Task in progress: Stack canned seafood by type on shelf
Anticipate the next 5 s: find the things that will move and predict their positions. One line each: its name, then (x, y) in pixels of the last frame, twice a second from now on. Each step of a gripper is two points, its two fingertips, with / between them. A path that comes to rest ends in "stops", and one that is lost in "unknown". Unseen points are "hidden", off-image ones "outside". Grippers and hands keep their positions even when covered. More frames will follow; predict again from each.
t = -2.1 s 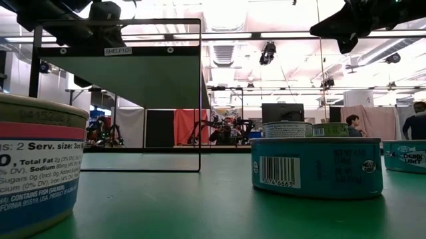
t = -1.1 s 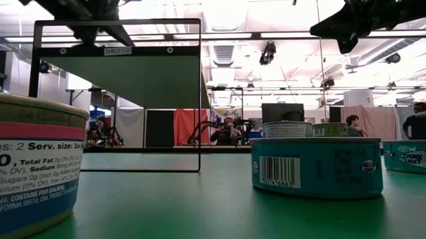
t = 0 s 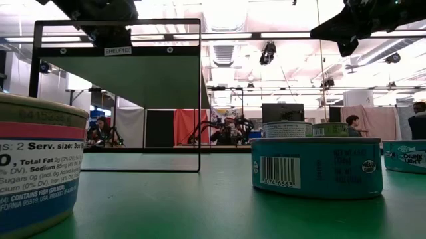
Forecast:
robot's left gripper: (145, 68)/(145, 68) (143, 70)/(143, 70) (144, 66)/(144, 66) (154, 38)/(154, 38) (160, 1)/(160, 1) outside (153, 5)/(153, 5) (156, 5)/(156, 5) (158, 1)/(158, 1) outside outside
robot's right gripper: (308, 40)/(308, 40) (308, 39)/(308, 40) (308, 39)/(308, 40) (306, 40)/(306, 41) (290, 59)/(290, 59) (285, 58)/(285, 58) (289, 79)/(289, 79) (322, 90)/(322, 91) (363, 75)/(362, 75) (395, 88)/(395, 88) (380, 88)/(380, 88)

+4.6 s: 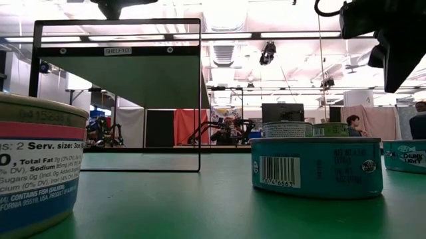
robot's left gripper: outside outside (151, 2)/(151, 2) stops
robot's right gripper: (395, 88)/(394, 88) (369, 89)/(369, 90) (346, 97)/(346, 97) (330, 95)/(331, 96) (309, 91)/(309, 91) (308, 90)/(310, 92) (298, 97)/(307, 103) (281, 105)/(280, 104) (282, 108)/(282, 104) (282, 108)/(284, 107) (288, 114)/(288, 114)

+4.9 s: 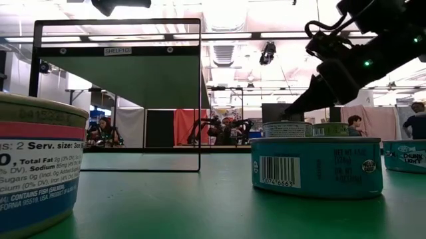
small can with white label: (288, 132) (288, 132) (288, 132) (291, 132) (294, 132) (294, 132) (294, 131) (296, 128) (297, 126) (302, 122) (292, 122)
robot's right gripper: (286, 113)/(287, 112) (298, 121)/(298, 121) (304, 128)/(304, 128) (308, 132)/(308, 132) (294, 101)/(294, 101) (312, 102)/(312, 102) (313, 122)/(313, 122) (319, 128)/(319, 128) (322, 128)/(322, 128) (328, 130)/(328, 130) (328, 131)/(328, 131)

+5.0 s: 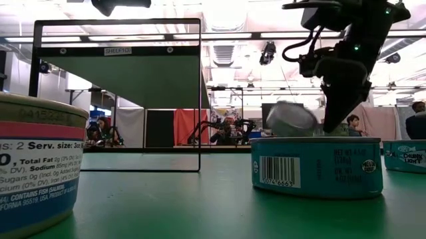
small can with white label: (292, 122) (261, 150) stops
robot's right gripper: (328, 131)/(328, 131) (327, 130)/(327, 130) (297, 121)/(297, 121) (281, 138)/(281, 138) (308, 129)/(308, 129) (305, 137)/(305, 137) (312, 145)/(312, 145) (316, 144)/(316, 144) (315, 133)/(315, 133) (320, 147)/(320, 147) (321, 150)/(321, 150)

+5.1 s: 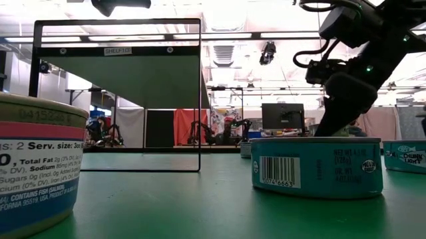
small silver can: hidden hidden (312, 134) hidden hidden hidden hidden hidden hidden (283, 137) (270, 151)
robot's left gripper: (152, 1)/(152, 1) (152, 1)/(152, 1) (152, 1)/(152, 1) (152, 2)/(152, 2) (152, 2)/(152, 2) (152, 2)/(152, 2) (152, 2)/(152, 2) outside outside outside outside
robot's right gripper: (322, 151)/(322, 151) (324, 152)/(324, 152) (329, 157)/(329, 156) (330, 158)/(330, 158) (305, 138)/(305, 138) (292, 131)/(292, 131) (298, 138)/(298, 138) (303, 144)/(303, 144) (311, 147)/(311, 147) (321, 153)/(321, 153) (318, 151)/(318, 151)

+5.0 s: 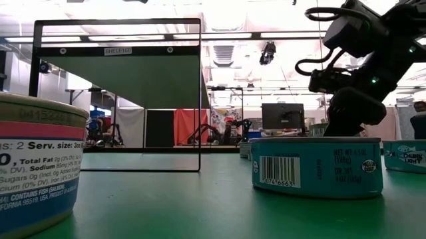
robot's right gripper: (318, 151)/(318, 151) (281, 119)/(281, 119) (274, 134)/(274, 134) (287, 151)/(287, 151) (306, 161)/(306, 161) (315, 163)/(314, 163) (313, 141)/(313, 141) (326, 150)/(326, 150) (329, 156)/(329, 156) (321, 108)/(320, 108) (329, 134)/(329, 134)

